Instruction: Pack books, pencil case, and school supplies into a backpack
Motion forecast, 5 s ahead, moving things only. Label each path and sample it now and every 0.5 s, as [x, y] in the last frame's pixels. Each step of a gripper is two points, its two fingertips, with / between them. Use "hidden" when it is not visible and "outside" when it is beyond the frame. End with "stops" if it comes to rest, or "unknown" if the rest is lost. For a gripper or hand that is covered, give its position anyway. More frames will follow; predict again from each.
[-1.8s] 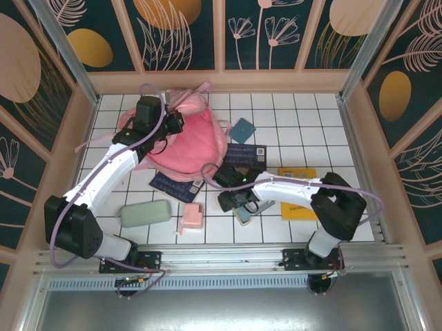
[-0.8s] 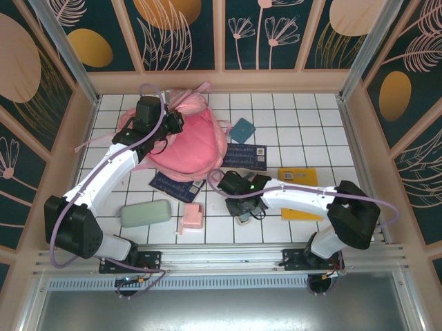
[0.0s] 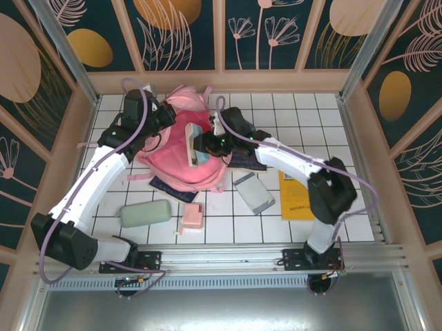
pink backpack: [180, 141] [181, 140] [179, 141] [177, 140] [173, 138] [162, 132] [152, 132] stops
blue and cream calculator: [197, 143] [178, 132] hidden hidden [161, 136] hidden hidden hidden hidden hidden hidden
pink pencil sharpener: [192, 217] [192, 217] [192, 217] [192, 217] [192, 217] [192, 217] [192, 217] [192, 217] [201, 218] [221, 217] [226, 217]
left gripper: [171, 108]/[173, 112] [170, 105]/[172, 109] [167, 104]/[169, 109] [162, 106]/[165, 110] [158, 107]/[160, 111] [156, 104]/[158, 108] [165, 102]/[167, 106] stops
right gripper: [195, 140]/[197, 148] [178, 119]/[182, 129] [175, 127]/[177, 138] [175, 167]/[181, 176] [178, 191]/[185, 199] [185, 171]/[190, 180] [174, 207]/[185, 213] [177, 215]/[192, 212] [182, 227]/[200, 220] [204, 226]/[220, 218] [211, 214]/[227, 208]

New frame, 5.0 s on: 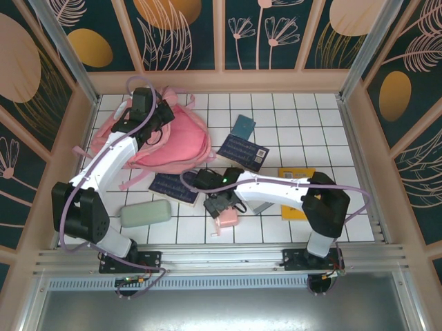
pink backpack: [153, 132] [153, 132] [153, 132] [153, 132] [153, 132] [160, 131] [168, 132] [170, 132] [171, 132] [172, 134] [175, 135]
pink pencil sharpener: [226, 217] [226, 217] [226, 216] [227, 215] [227, 211] [213, 158] [198, 134] hidden hidden hidden hidden
right gripper: [211, 214]/[227, 208] [207, 215]/[241, 213] [211, 216]/[244, 214] [214, 215]/[241, 211] [215, 211]/[240, 207] [205, 154]/[210, 162] [188, 126]/[189, 135] [176, 113]/[177, 123] [175, 118]/[176, 129] [189, 150]/[195, 162] [176, 183]/[181, 201]

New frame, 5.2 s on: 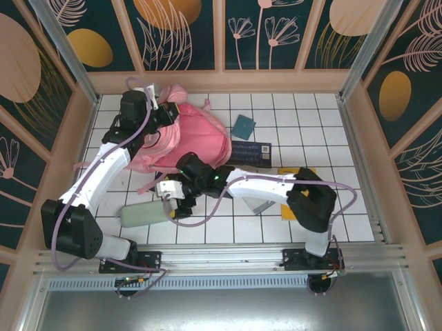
pale green pencil case: [146, 213] [145, 213] [144, 214] [142, 216] [142, 216] [159, 202] [173, 178] [179, 154] [184, 129] [184, 123] [183, 122]
right gripper: [168, 197]/[172, 216] [162, 202]/[165, 224] [159, 203]/[161, 225] [159, 205]/[162, 227] [159, 205]/[161, 227] [178, 195]/[176, 217] [190, 175]/[189, 195] [189, 152]/[191, 170] [188, 129]/[194, 146] [189, 121]/[192, 140] [191, 118]/[189, 139]

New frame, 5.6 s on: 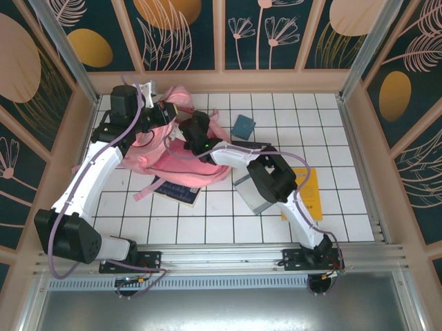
pink backpack: [175, 140] [171, 139] [166, 137] [162, 132] [156, 131] stops
pale green pencil case: [182, 121] [177, 120] [171, 119] [162, 112] [158, 108] stops
small teal wallet: [242, 128] [242, 128] [242, 128] [242, 128] [242, 128] [242, 128] [245, 137] [248, 159] stops
navy blue book: [248, 154] [248, 154] [248, 154] [248, 154] [248, 154] [248, 154] [250, 161] [254, 185] stops
grey and white notepad: [254, 193] [254, 193] [254, 193] [254, 193] [254, 193] [254, 193] [254, 197] [256, 221] stops
left gripper: [175, 106]/[176, 110] [164, 102]/[166, 106] [151, 98]/[153, 102] [154, 98]/[156, 103] [163, 108]/[165, 112] stops
right gripper: [193, 114]/[186, 139] [217, 108]/[216, 126] [255, 96]/[256, 110] [251, 108]/[250, 119] [237, 114]/[235, 123] [223, 115]/[222, 125] [224, 134]/[225, 143] [224, 158]/[227, 168] [227, 158]/[239, 164] [231, 158]/[250, 161] [234, 158]/[262, 158]

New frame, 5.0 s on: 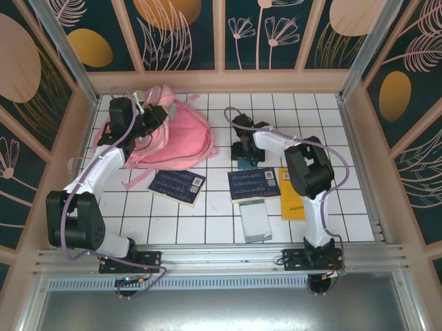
pink backpack: [156, 131] [159, 130] [162, 130] [168, 130] [168, 130] [169, 131] [170, 132] [171, 133] [173, 137] stops
pale green pencil case: [158, 108] [159, 109] [159, 110] [169, 114] [170, 115] [172, 116] [173, 117] [173, 117] [175, 118] hidden hidden
small teal wallet: [247, 159] [249, 148] [251, 137] [219, 126] [183, 139] [160, 148] [161, 147] [161, 148] [163, 152] hidden hidden
navy blue book: [254, 185] [254, 185] [254, 185] [254, 185] [254, 185] [254, 185] [254, 185] [254, 185] [254, 185] [253, 182] [246, 170]
grey and white notepad: [256, 221] [256, 221] [256, 221] [256, 221] [256, 221] [256, 221] [256, 221] [256, 221] [256, 221] [251, 218] [231, 203]
left gripper: [164, 108]/[166, 112] [162, 103]/[164, 108] [159, 99]/[161, 103] [162, 92]/[164, 97] [163, 92]/[166, 97] [164, 92]/[167, 97] [164, 92]/[167, 97] [167, 95]/[170, 99] [180, 105]/[182, 109] [187, 110]/[188, 114] [188, 112]/[189, 116]
right gripper: [234, 158]/[262, 158] [238, 143]/[251, 148] [241, 129]/[241, 139] [210, 120]/[210, 131] [183, 129]/[183, 139] [165, 137]/[165, 147] [169, 140]/[169, 151] [190, 143]/[192, 153] [223, 176]/[226, 186] [239, 206]/[242, 215] [220, 193]/[222, 202]

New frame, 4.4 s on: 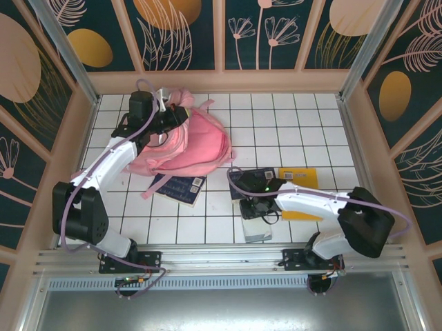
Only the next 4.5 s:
navy blue book: [254, 185] [247, 172] stops
grey and white notepad: [256, 221] [233, 205] [230, 203] [232, 205] [234, 206] stops
left gripper: [186, 110]/[188, 114] [188, 112]/[189, 116] [189, 113]/[190, 118] [189, 114]/[191, 118] [191, 115]/[193, 120] [197, 119]/[198, 125] [209, 136]/[209, 144] [230, 174]/[229, 184] [227, 187]/[225, 195] [230, 188]/[228, 196]
right gripper: [243, 209]/[246, 217] [223, 195]/[225, 204] [212, 206]/[217, 216] [212, 218]/[218, 228] [222, 223]/[227, 232] [237, 218]/[240, 228] [242, 212]/[245, 221] [247, 201]/[251, 211] [247, 200]/[257, 212] [246, 202]/[257, 216]

